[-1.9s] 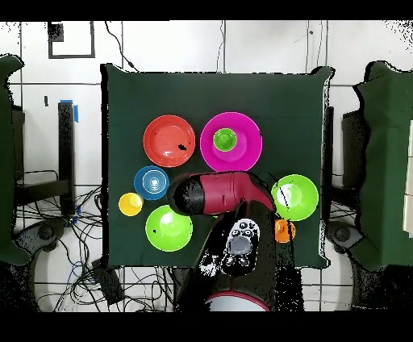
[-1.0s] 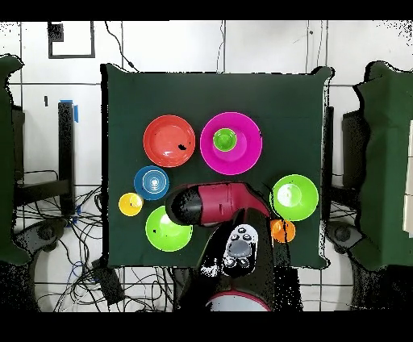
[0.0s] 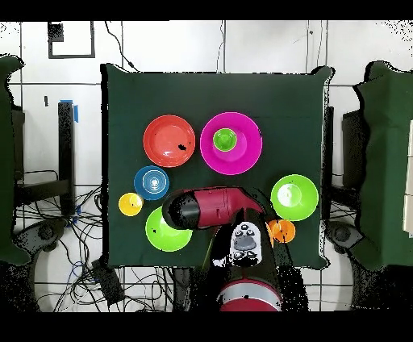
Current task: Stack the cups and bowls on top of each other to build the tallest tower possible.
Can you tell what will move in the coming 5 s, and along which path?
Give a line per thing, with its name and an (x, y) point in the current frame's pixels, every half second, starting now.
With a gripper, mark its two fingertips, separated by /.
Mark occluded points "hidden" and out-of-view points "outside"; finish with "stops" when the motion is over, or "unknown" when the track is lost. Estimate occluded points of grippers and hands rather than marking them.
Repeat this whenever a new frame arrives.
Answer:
gripper: (204, 201)/(215, 198) (199, 201)/(211, 198) (194, 203)/(206, 199) (192, 204)/(203, 199) (196, 195)/(206, 190) (201, 186)/(208, 183) (206, 185)/(206, 185) (207, 186)/(207, 186) (207, 184)/(209, 184) (204, 187)/(215, 182) (207, 189)/(219, 185)

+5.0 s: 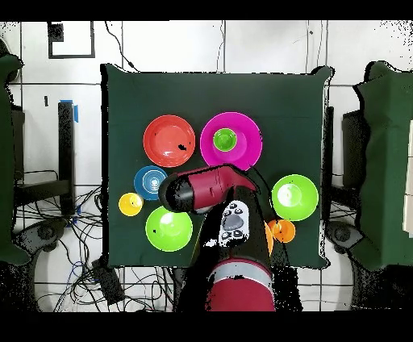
gripper: (207, 189)/(219, 185) (213, 199)/(224, 194) (214, 210)/(225, 205) (212, 207)/(223, 202) (210, 203)/(221, 198) (206, 202)/(217, 198) (203, 205)/(215, 201) (200, 208)/(211, 203) (198, 210)/(209, 205) (198, 214)/(208, 210) (198, 218)/(208, 214)

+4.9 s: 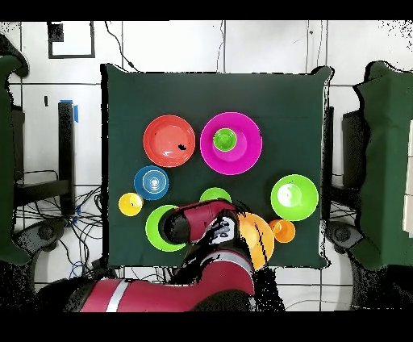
light green cup: (215, 203) (214, 205) (217, 206) (218, 206) (218, 206) (215, 203) (214, 199) (212, 194) (211, 189) (212, 188) (215, 190)
gripper: (198, 218)/(208, 213) (198, 219)/(207, 214) (203, 213)/(203, 212) (203, 212)/(203, 212) (203, 211)/(203, 211) (200, 206)/(201, 206) (199, 204)/(199, 204) (197, 200)/(197, 200) (197, 197)/(197, 197) (198, 196)/(198, 196) (201, 199)/(201, 199)

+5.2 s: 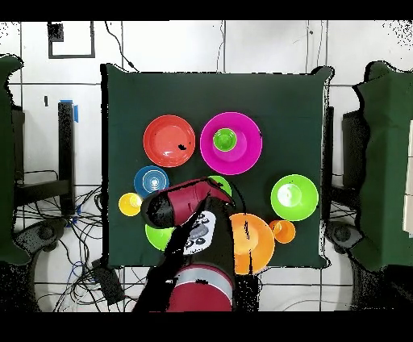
light green cup: (216, 191) (219, 192) (219, 188) (214, 179) (212, 176) (212, 176) (212, 174) (209, 168) hidden hidden hidden
gripper: (202, 200)/(202, 200) (204, 202)/(204, 202) (205, 198)/(205, 198) (201, 188)/(201, 188) (198, 184)/(198, 184) (200, 187)/(200, 187) (200, 185)/(200, 185) (195, 177)/(195, 177) (192, 170)/(192, 170) (193, 164)/(193, 164) (193, 160)/(193, 160)

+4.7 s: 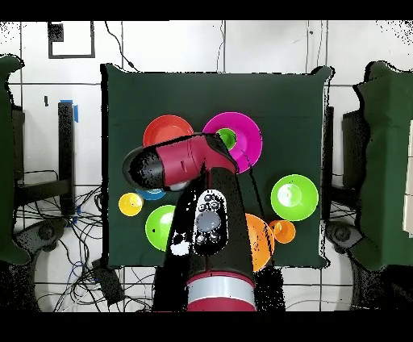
gripper: (194, 162)/(194, 162) (192, 160)/(192, 160) (192, 154)/(192, 154) (195, 149)/(195, 149) (198, 153)/(198, 153) (197, 150)/(197, 150) (193, 140)/(193, 140) (187, 133)/(187, 133) (191, 131)/(191, 131) (197, 131)/(197, 131) (196, 130)/(196, 130)

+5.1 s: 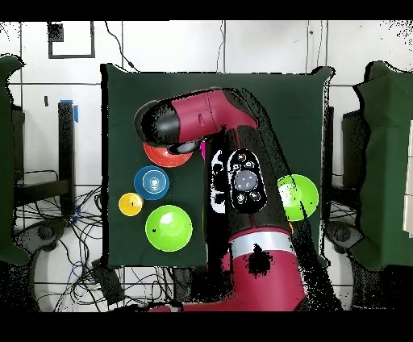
light green cup: (212, 131) (216, 132) (215, 132) (216, 132) (221, 132) (226, 132) stops
gripper: (196, 130)/(196, 130) (196, 133)/(196, 133) (195, 133)/(195, 133) (195, 133)/(195, 133) (202, 132)/(202, 132) (209, 131)/(209, 131) (212, 131)/(212, 131) (214, 131)/(214, 131) (213, 130)/(213, 130) (214, 130)/(214, 130) (218, 130)/(218, 130)

